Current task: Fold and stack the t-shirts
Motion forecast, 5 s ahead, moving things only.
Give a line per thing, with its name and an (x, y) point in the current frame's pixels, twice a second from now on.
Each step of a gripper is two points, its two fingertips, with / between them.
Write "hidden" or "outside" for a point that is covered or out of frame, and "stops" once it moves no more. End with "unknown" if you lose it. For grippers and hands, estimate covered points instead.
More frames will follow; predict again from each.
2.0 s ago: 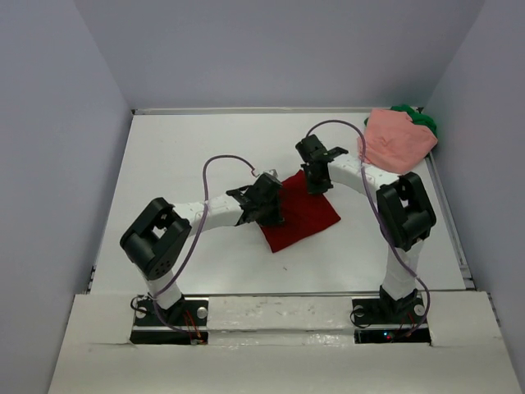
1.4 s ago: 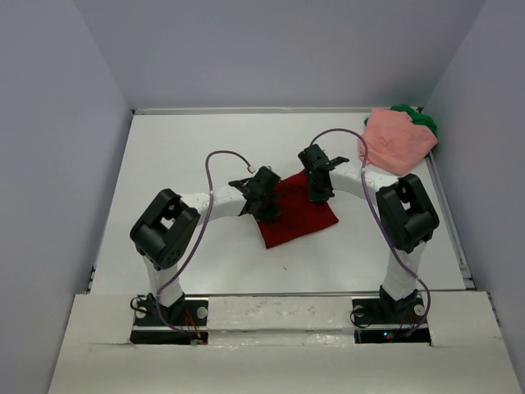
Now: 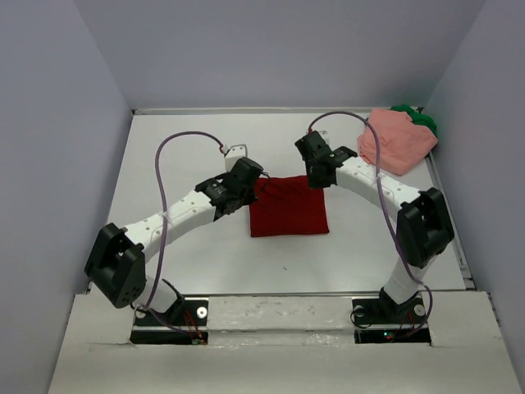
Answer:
folded red t-shirt: (287, 205) (287, 205) (287, 205) (287, 205) (287, 205) (290, 204) (295, 202) (288, 193) (264, 177) (238, 160) (214, 148)
robot's left gripper: (246, 194)/(246, 194) (226, 212)/(240, 209) (243, 209)/(255, 202) (244, 212)/(256, 203) (250, 205)/(262, 196) (261, 213)/(273, 205) (271, 208)/(272, 207) (261, 193)/(261, 193) (234, 175)/(234, 175) (211, 159)/(211, 159) (192, 146)/(192, 146)
robot's right gripper: (319, 184)/(319, 184) (325, 184)/(349, 182) (331, 187)/(355, 186) (334, 187)/(358, 185) (334, 186)/(359, 184) (335, 184)/(359, 182) (336, 183)/(360, 182) (334, 184)/(358, 182) (331, 186)/(354, 184) (327, 189)/(350, 186) (321, 187)/(343, 183)

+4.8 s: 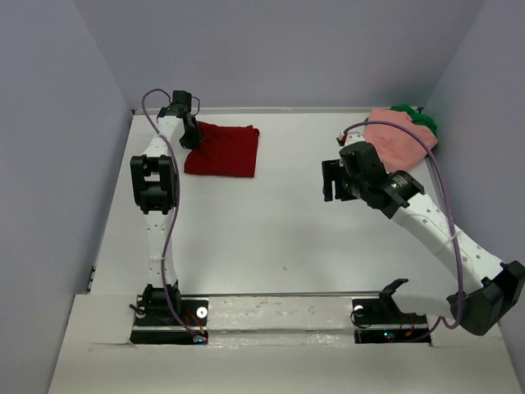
folded red t-shirt: (222, 149) (202, 145) (182, 141) (172, 138) (166, 135) (159, 134) (154, 134) stops
robot's left gripper: (198, 149)/(198, 149) (178, 146)/(178, 146) (157, 142)/(157, 142) (143, 132)/(143, 132) (140, 136)/(140, 136) (131, 138)/(131, 138) (127, 138)/(141, 134) (123, 119)/(146, 114) (160, 105)/(160, 105) (169, 110)/(169, 110) (178, 120)/(178, 120)
robot's right gripper: (324, 190)/(346, 186) (320, 184)/(342, 180) (321, 186)/(342, 182) (320, 188)/(341, 183) (322, 187)/(343, 183) (324, 189)/(345, 186) (321, 191)/(342, 188) (320, 199)/(340, 195) stops

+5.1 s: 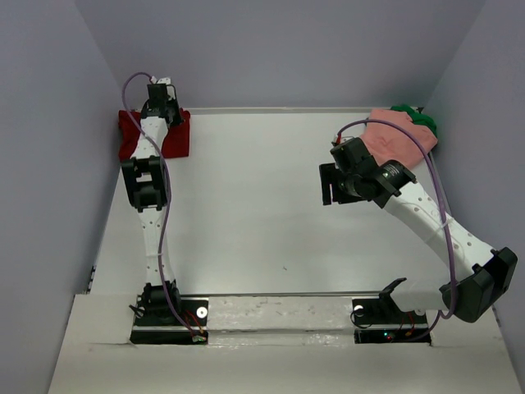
robot's left gripper: (178, 122)/(178, 122) (181, 131)/(181, 131) (187, 131)/(187, 131) (188, 136)/(188, 136) (176, 122)/(176, 122) (167, 109)/(167, 109) (156, 124)/(156, 124) (138, 128)/(138, 128) (142, 126)/(142, 126) (139, 106)/(139, 106) (139, 110)/(139, 110)
robot's right gripper: (324, 198)/(344, 195) (324, 198)/(344, 195) (323, 198)/(344, 195) (322, 198)/(343, 195) (319, 200)/(339, 197) (320, 202)/(339, 199) (314, 203)/(334, 199) (299, 209)/(319, 203) stops

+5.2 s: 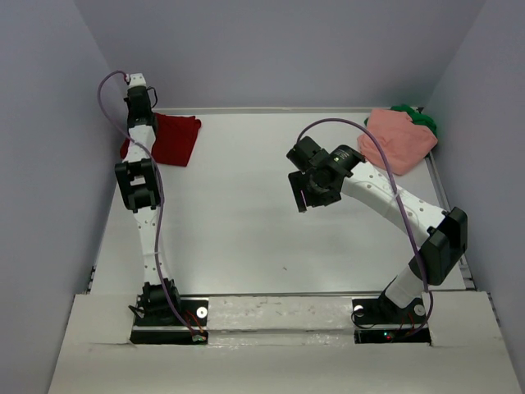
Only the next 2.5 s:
robot's left gripper: (136, 113)/(136, 113) (131, 118)/(134, 118) (128, 128)/(139, 124) (113, 102)/(137, 92) (145, 89)/(170, 80) (168, 95)/(195, 87)
robot's right gripper: (303, 209)/(323, 204) (303, 208)/(323, 202) (298, 206)/(317, 200) (303, 223)/(321, 217) (304, 210)/(323, 205) (327, 208)/(341, 207)

